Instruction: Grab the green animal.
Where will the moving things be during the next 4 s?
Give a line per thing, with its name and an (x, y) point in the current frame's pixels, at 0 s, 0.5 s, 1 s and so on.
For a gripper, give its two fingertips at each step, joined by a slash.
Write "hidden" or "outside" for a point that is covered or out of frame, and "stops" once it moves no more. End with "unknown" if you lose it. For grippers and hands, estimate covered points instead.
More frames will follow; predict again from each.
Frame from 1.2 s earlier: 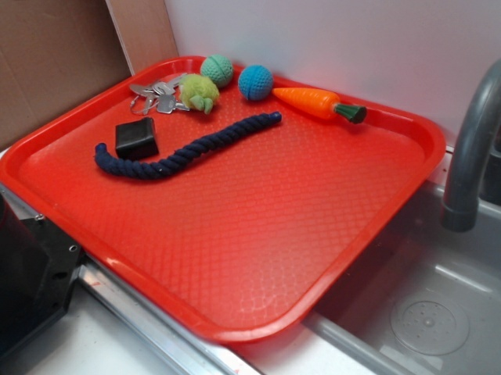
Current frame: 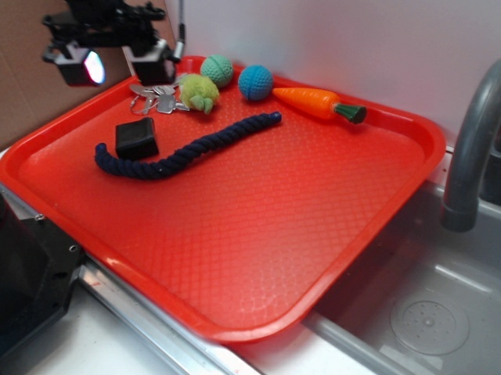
green plush animal: (199, 93) (198, 93) (196, 92) (193, 91) (189, 91) (174, 74) (140, 45) hidden hidden
blue dimpled ball: (255, 83) (255, 83) (253, 81) (250, 80) (246, 80) stops
robot's right gripper: (95, 83)/(153, 81) (161, 93)/(212, 85) (175, 102)/(224, 96) (172, 101)/(219, 94) (181, 100)/(210, 96) (174, 87)/(201, 87) (133, 58)/(156, 66) (90, 12)/(110, 19) outside

